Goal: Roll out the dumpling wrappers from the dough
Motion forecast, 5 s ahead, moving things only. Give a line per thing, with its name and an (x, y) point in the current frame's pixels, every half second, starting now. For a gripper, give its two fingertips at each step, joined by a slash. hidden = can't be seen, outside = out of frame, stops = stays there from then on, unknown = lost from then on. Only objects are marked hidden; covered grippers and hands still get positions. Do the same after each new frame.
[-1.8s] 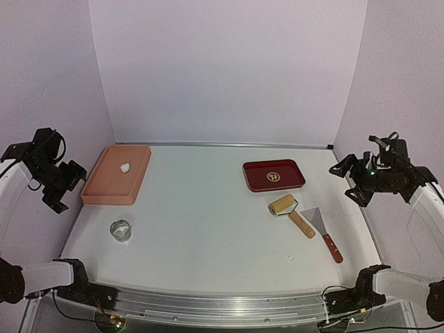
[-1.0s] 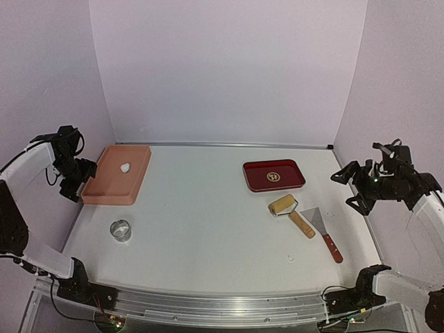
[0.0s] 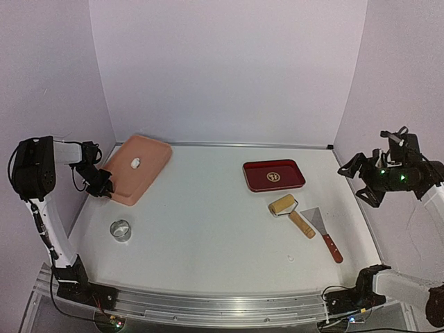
pink tray: (134, 169) (170, 184) (201, 199) (218, 216) (219, 220) stops
white dough: (135, 163) (158, 186) (184, 208) (210, 223) (214, 227) stops
wooden dough roller: (291, 214) (291, 214) (291, 214) (291, 214) (291, 214) (291, 214) (291, 214) (292, 213) (296, 202) (282, 182) (265, 171)
left gripper: (110, 198)/(113, 192) (131, 201)/(135, 198) (150, 207)/(155, 206) (165, 219)/(171, 219) (162, 226)/(172, 224) (158, 223)/(172, 221) (156, 216)/(172, 214) (157, 209)/(173, 207) (170, 190)/(186, 186) (205, 169)/(221, 160) (232, 161)/(250, 146)
right gripper: (338, 172)/(356, 194) (338, 175)/(357, 196) (336, 180)/(355, 200) (326, 191)/(346, 208) (314, 204)/(335, 216) (304, 216)/(325, 222) (298, 225)/(316, 227) (297, 231)/(310, 229) (297, 224)/(306, 222) (287, 207)/(296, 207) (273, 199)/(281, 200)

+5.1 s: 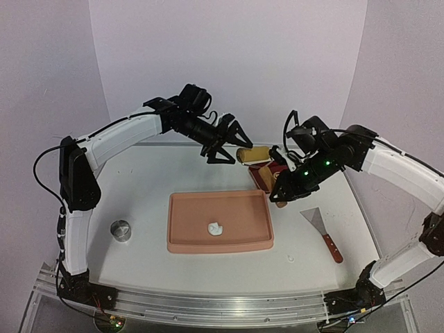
wooden dough roller: (262, 171) (263, 171) (258, 169) (251, 161) (241, 117) (243, 98) (246, 92) (245, 94) (245, 98) (246, 99) (245, 112)
left gripper: (234, 162)/(253, 146) (248, 173)/(259, 161) (249, 174)/(258, 164) (246, 166)/(254, 157) (236, 124)/(242, 113) (237, 105)/(240, 93) (238, 100)/(241, 87) (236, 102)/(239, 89) (236, 105)/(239, 91) (236, 106)/(239, 92) (225, 120)/(231, 108)
right gripper: (271, 199)/(279, 201) (271, 200)/(279, 202) (273, 189)/(280, 193) (276, 171)/(281, 180) (272, 140)/(283, 164) (267, 97)/(260, 126) (272, 82)/(261, 112) (267, 87)/(263, 115) (260, 94)/(254, 113) (257, 99)/(253, 112) (254, 113)/(253, 123)

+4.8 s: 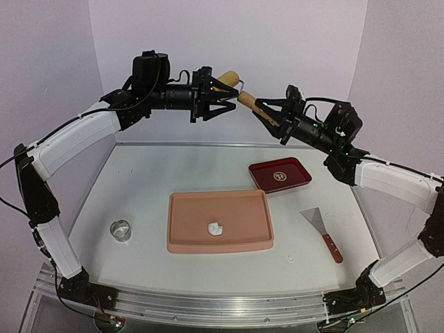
wooden dough roller: (246, 99) (244, 132) (242, 164) (241, 196) (226, 212) (220, 216) (220, 217) (218, 218) (215, 218) (208, 215) (200, 207)
left gripper: (236, 106)/(239, 93) (210, 142)/(220, 131) (184, 177)/(200, 168) (157, 212)/(180, 206) (160, 226)/(177, 222) (164, 231)/(176, 229) (166, 232)/(174, 230) (167, 232)/(173, 231) (168, 232)/(173, 231) (170, 231)/(176, 230) (171, 230)/(176, 229)
right gripper: (255, 101)/(253, 112) (253, 130)/(253, 140) (250, 159)/(254, 168) (247, 188)/(255, 196) (229, 203)/(238, 209) (222, 208)/(231, 212) (221, 210)/(231, 214) (220, 212)/(230, 215) (219, 211)/(228, 214) (213, 207)/(222, 210) (202, 197)/(212, 200)

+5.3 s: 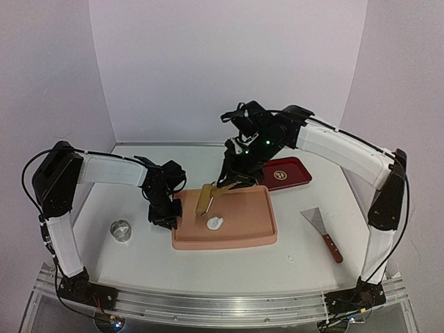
wooden dough roller: (214, 196) (228, 208) (228, 212) (227, 215) (226, 216) (224, 216) (220, 215) (206, 212) (195, 209) (195, 209) (227, 204)
left gripper: (171, 230)/(177, 228) (172, 228)/(178, 227) (172, 228)/(178, 227) (172, 228)/(178, 227) (172, 228)/(178, 227) (172, 228)/(178, 227) (172, 228)/(178, 227) (172, 228)/(178, 227) (173, 229)/(179, 228) (175, 231)/(180, 230) (180, 218)/(185, 218)
right gripper: (217, 186)/(228, 189) (231, 199)/(241, 201) (230, 202)/(241, 204) (229, 205)/(239, 206) (227, 205)/(237, 207) (225, 205)/(235, 207) (222, 204)/(231, 207) (209, 202)/(219, 205) (199, 201)/(208, 203) (198, 199)/(207, 202) (230, 196)/(240, 199)

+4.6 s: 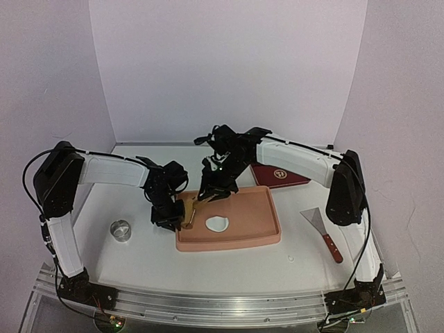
pink tray: (227, 219) (227, 219) (227, 219) (227, 219) (226, 219) (223, 218) (217, 211) (214, 207) stops
white dough: (217, 224) (217, 224) (217, 225) (217, 225) (220, 224) (224, 223) (225, 214) (225, 209) stops
wooden dough roller: (195, 209) (235, 203) (276, 196) (287, 197) (286, 198) (280, 200) (259, 203) (241, 206) (232, 207) stops
left gripper: (175, 231)/(180, 230) (181, 215)/(186, 215) (187, 198)/(191, 199) (195, 196)/(198, 197) (185, 204)/(188, 205) (172, 213)/(177, 214) (170, 222)/(182, 223) (171, 216)/(185, 216) (176, 201)/(187, 201) (179, 205)/(187, 205) (180, 207)/(187, 207)
right gripper: (198, 199)/(207, 202) (238, 195)/(248, 198) (279, 191)/(288, 194) (291, 191)/(301, 194) (289, 191)/(299, 195) (283, 192)/(294, 196) (264, 195)/(275, 198) (246, 196)/(257, 199) (236, 195)/(246, 198) stops

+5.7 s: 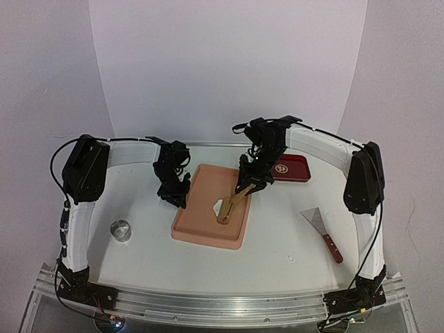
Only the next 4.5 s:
pink tray: (213, 206) (213, 206) (213, 206) (216, 213) (218, 221) stops
white dough: (223, 209) (221, 209) (221, 209) (224, 215) (226, 224) stops
wooden dough roller: (232, 205) (225, 203) (216, 204) (217, 198) (231, 200) (238, 209) (239, 217) (231, 217) (230, 216) (229, 205)
left gripper: (180, 207)/(185, 208) (180, 207)/(185, 208) (180, 207)/(185, 208) (181, 214)/(187, 215) (182, 222)/(188, 223) stops
right gripper: (235, 192)/(245, 195) (230, 191)/(239, 195) (222, 194)/(230, 198) (221, 189)/(230, 193) (234, 190)/(245, 194) (241, 200)/(251, 203) (242, 208)/(251, 210) (235, 208)/(244, 211) (235, 208)/(244, 211) (235, 196)/(244, 200)

